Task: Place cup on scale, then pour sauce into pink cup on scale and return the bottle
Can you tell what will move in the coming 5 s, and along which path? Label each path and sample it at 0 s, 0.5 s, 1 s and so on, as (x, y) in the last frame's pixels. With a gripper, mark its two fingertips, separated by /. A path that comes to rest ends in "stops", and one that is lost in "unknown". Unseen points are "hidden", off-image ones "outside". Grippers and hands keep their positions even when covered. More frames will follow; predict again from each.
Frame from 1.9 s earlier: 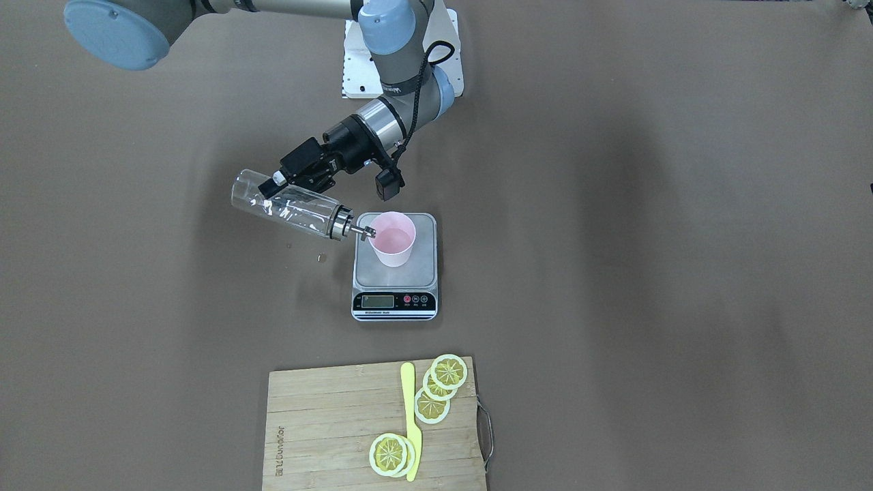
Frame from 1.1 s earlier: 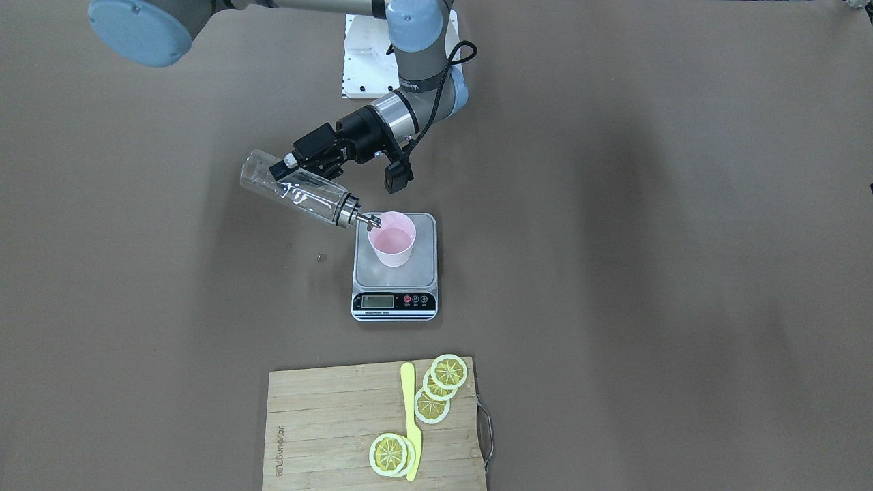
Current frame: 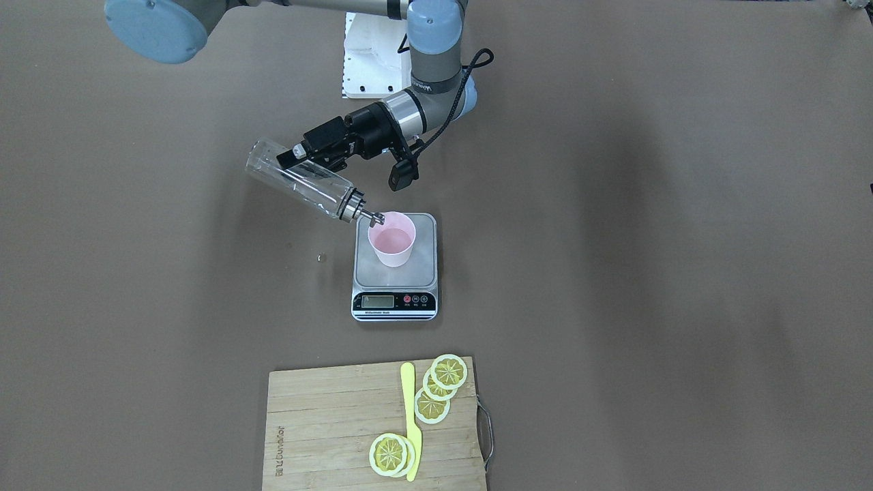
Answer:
clear glass bottle with metal spout: (307, 181) (304, 179) (301, 176) (302, 173) (305, 169) (308, 165) (309, 163) stops
robot's right gripper: (283, 177)/(280, 162) (280, 174)/(278, 159) (276, 169)/(275, 154) (280, 162)/(280, 146) (284, 159)/(283, 143) (284, 156)/(284, 139) (285, 155)/(284, 139) (285, 155)/(285, 139) (286, 157)/(285, 139) (289, 160)/(286, 140) (293, 161)/(288, 141)

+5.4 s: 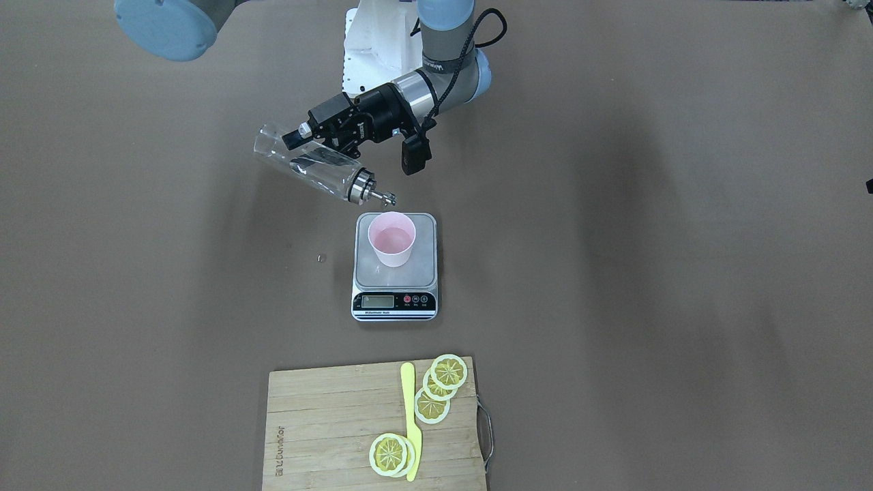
clear glass bottle with metal spout: (316, 165) (293, 174) (261, 189) (224, 208) (209, 217) (204, 221) (181, 246) (151, 277) (127, 288) (105, 295) (82, 303)
robot's right gripper: (293, 165)/(285, 144) (271, 176)/(257, 155) (237, 187)/(213, 168) (216, 213)/(180, 196) (213, 226)/(168, 215) (219, 233)/(169, 228) (196, 252)/(146, 253) (185, 284)/(140, 289) (166, 311)/(123, 319) (140, 314)/(98, 320) (122, 312)/(80, 317)

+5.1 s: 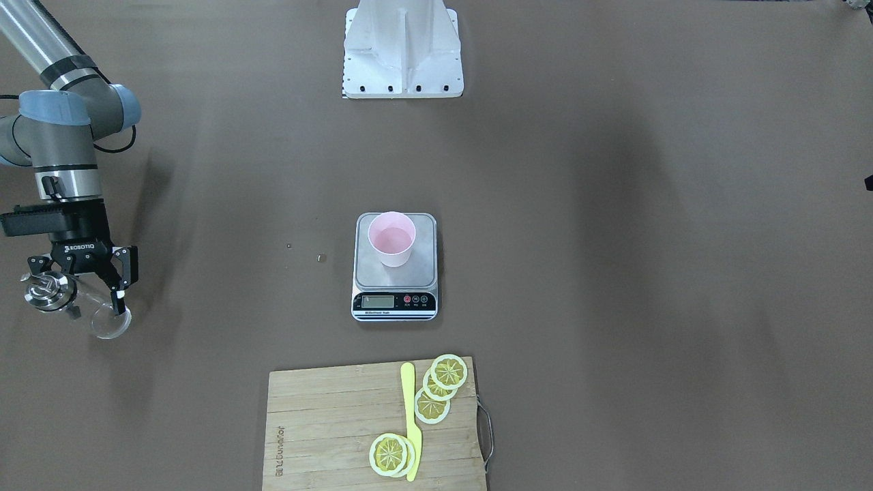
robot's right gripper: (119, 313)/(77, 318) (111, 317)/(69, 321) (111, 317)/(70, 321) (111, 318)/(70, 321) (113, 318)/(71, 321) (112, 318)/(70, 321) (120, 312)/(63, 315) (120, 310)/(63, 314) (113, 294)/(57, 300) (106, 265)/(51, 271) (83, 245)/(28, 251)

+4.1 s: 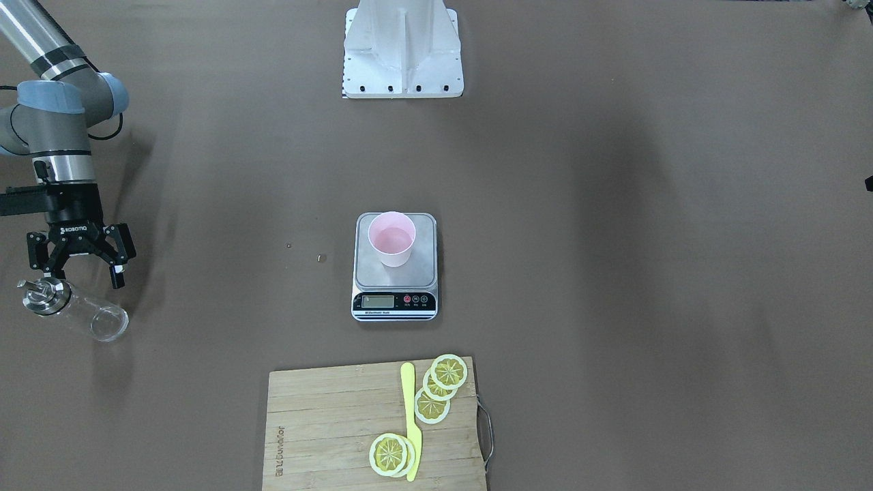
robot's left gripper: outside/(853, 190) outside/(852, 190) outside/(853, 189) outside/(852, 189) outside/(852, 189) outside/(853, 189) outside/(853, 190) outside/(858, 188) outside outside outside
robot's right gripper: (115, 291)/(61, 296) (97, 256)/(42, 262) (73, 241)/(19, 247) outside outside outside outside outside outside outside outside

